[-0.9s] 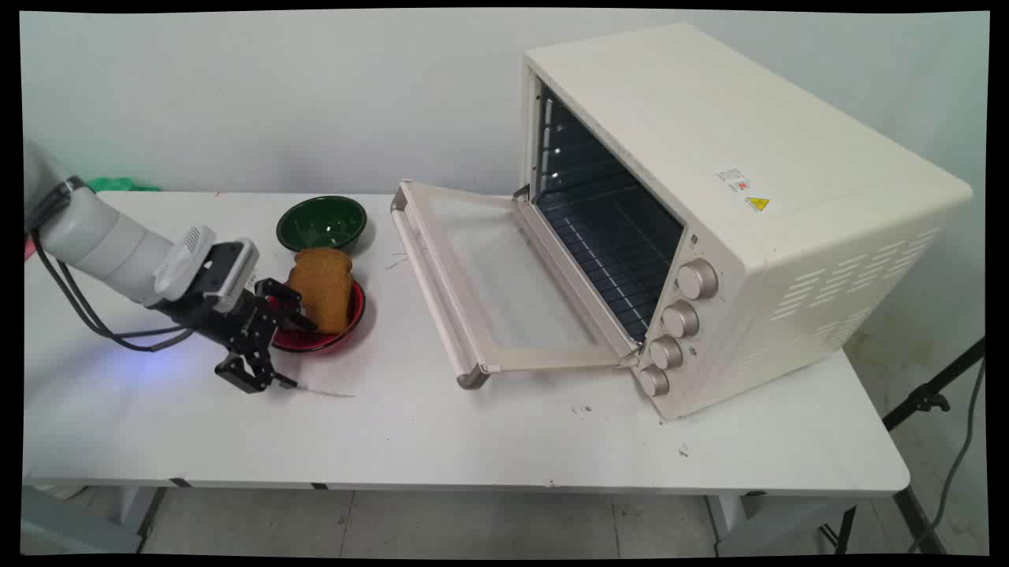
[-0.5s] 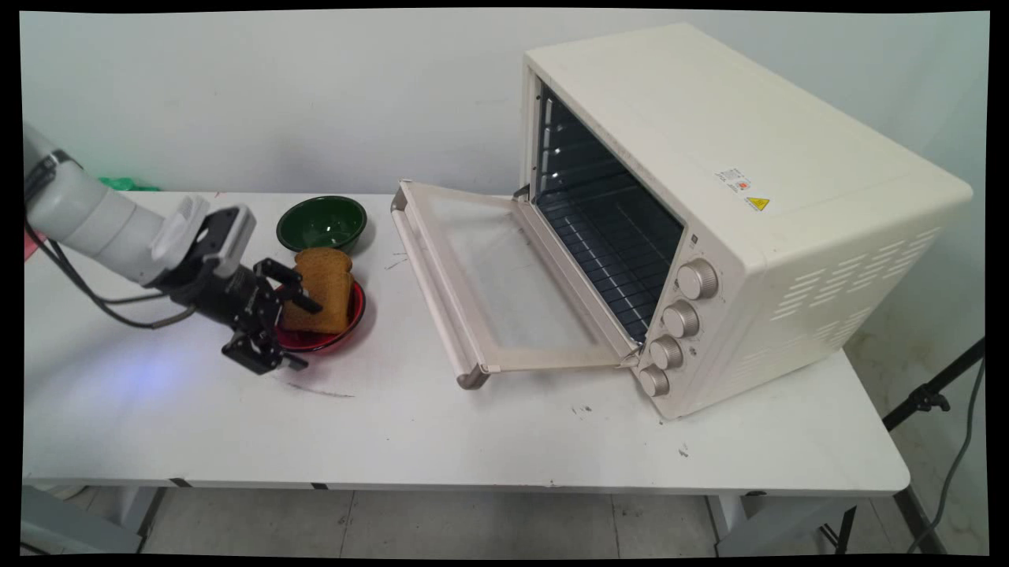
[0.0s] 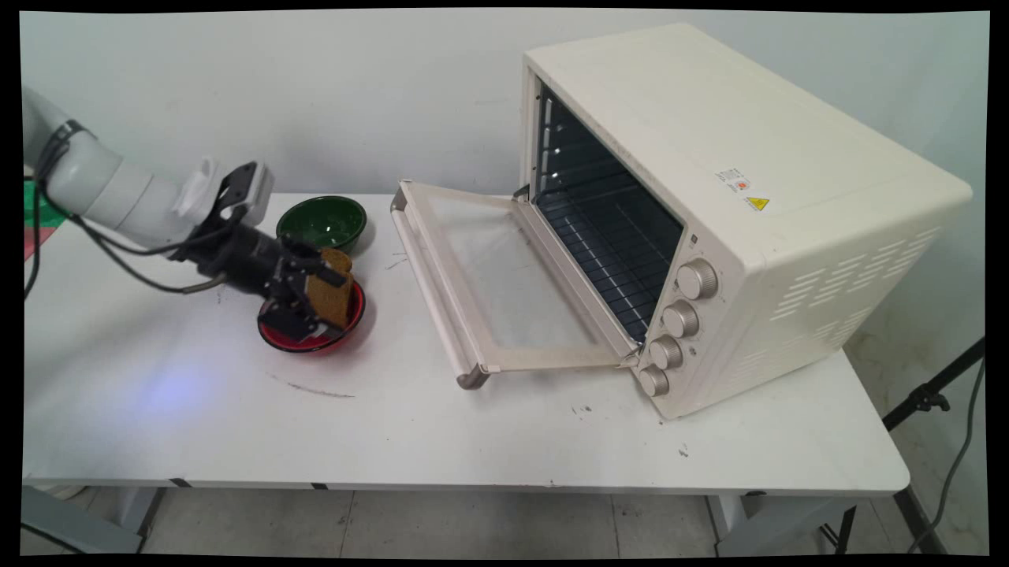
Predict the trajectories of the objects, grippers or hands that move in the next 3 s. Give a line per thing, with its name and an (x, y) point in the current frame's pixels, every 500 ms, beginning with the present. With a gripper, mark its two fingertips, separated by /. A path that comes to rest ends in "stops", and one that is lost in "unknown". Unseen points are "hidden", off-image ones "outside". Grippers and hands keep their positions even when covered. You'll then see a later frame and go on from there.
cream oven door with glass window: (503, 279) (503, 279) (504, 277) (507, 273) (514, 263) (525, 249) (550, 228)
black robot gripper: (326, 328)/(344, 280) (390, 304)/(385, 269) (420, 291)/(417, 279) (439, 281)/(438, 273) (451, 261)/(449, 255) (461, 232)/(458, 225) (479, 184)/(478, 176)

